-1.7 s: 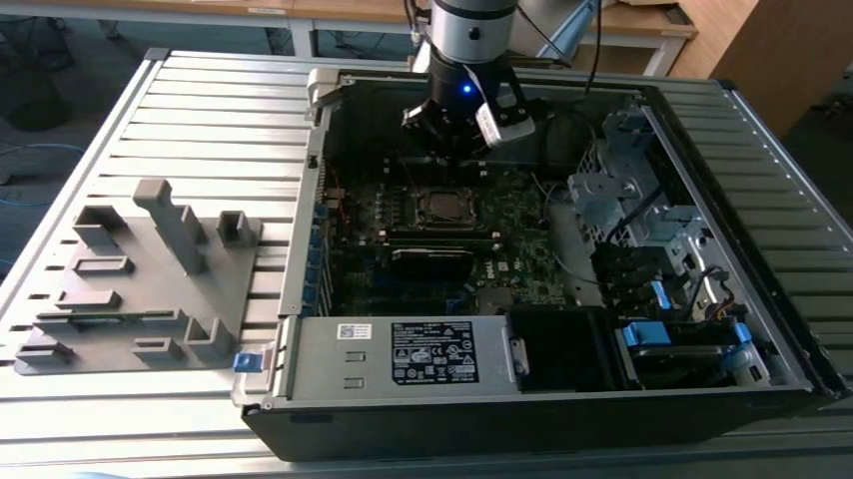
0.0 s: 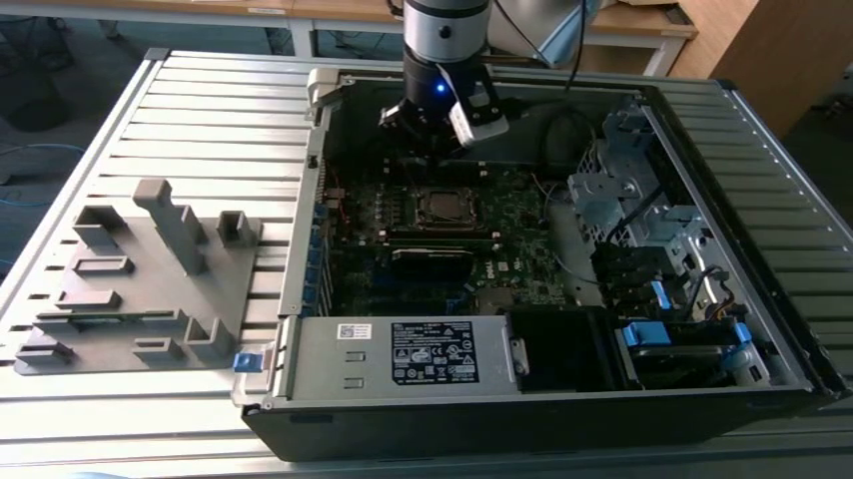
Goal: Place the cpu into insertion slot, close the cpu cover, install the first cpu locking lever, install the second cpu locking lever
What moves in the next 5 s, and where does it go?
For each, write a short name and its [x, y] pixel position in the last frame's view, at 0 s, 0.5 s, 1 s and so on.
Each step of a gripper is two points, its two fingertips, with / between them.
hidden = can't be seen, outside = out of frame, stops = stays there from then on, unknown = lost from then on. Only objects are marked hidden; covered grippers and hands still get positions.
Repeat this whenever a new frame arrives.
gripper: [436, 180]/[436, 180] [431, 180]/[430, 180] [428, 180]/[427, 180] [427, 180]/[427, 180] [427, 180]/[427, 180] [427, 180]/[427, 180] [428, 178]/[427, 178] [428, 178]/[427, 178] [424, 178]/[424, 178] stops

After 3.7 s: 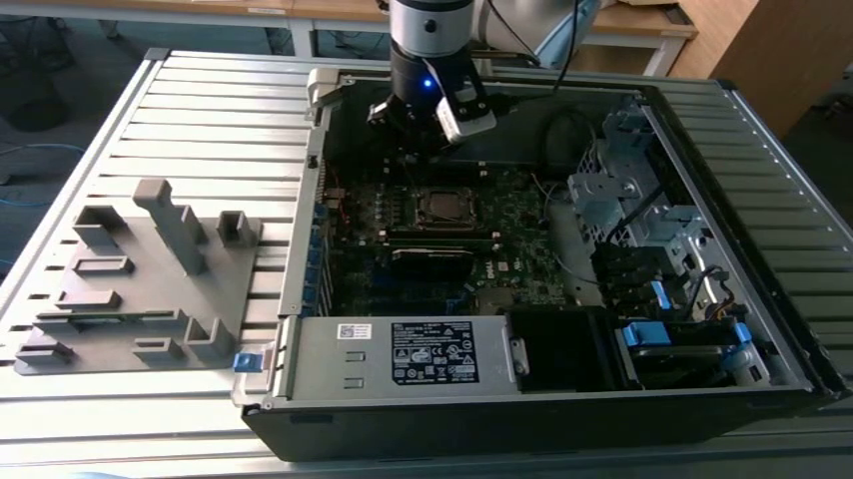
gripper: [427, 178]/[426, 178] [422, 178]/[421, 178] [418, 178]/[417, 178] [417, 178]/[417, 178] [416, 178]/[415, 178] [413, 179]/[412, 179] [412, 175]/[412, 175] [412, 175]/[412, 175] [410, 175]/[410, 175] stops

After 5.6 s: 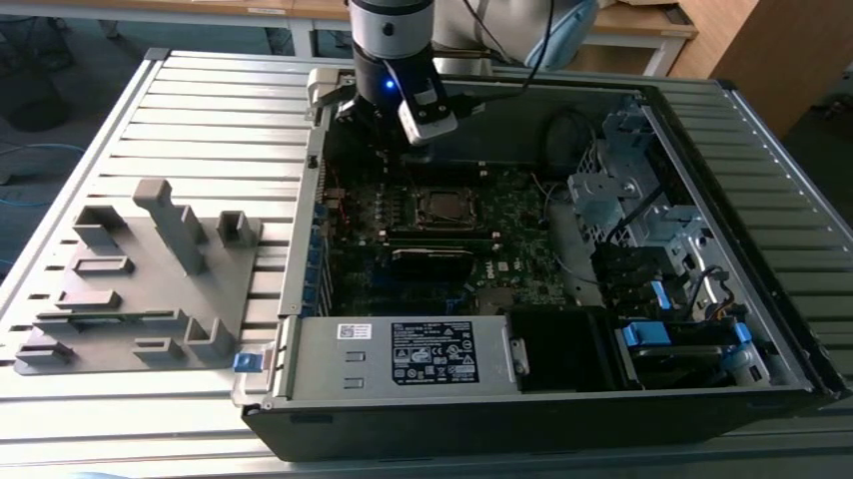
gripper: [400, 174]/[400, 174] [399, 169]/[398, 169] [397, 168]/[396, 168] [396, 167]/[395, 167] [396, 163]/[395, 163] stops

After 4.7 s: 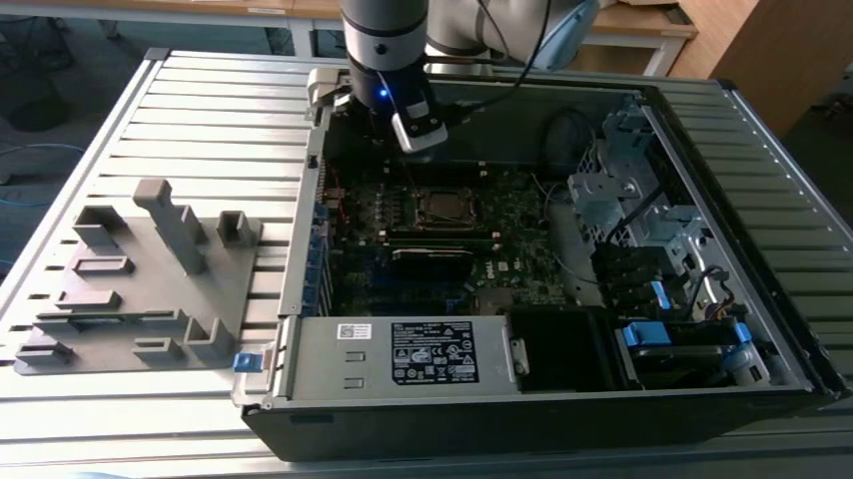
metal cpu locking lever: [408, 173] [410, 172] [413, 170] [420, 169] [429, 172] [439, 177] stops
gripper: [395, 158]/[395, 158] [401, 158]/[401, 158] [410, 158]/[410, 158] [417, 160]/[416, 160] [425, 161]/[425, 161] [428, 166]/[428, 166] stops

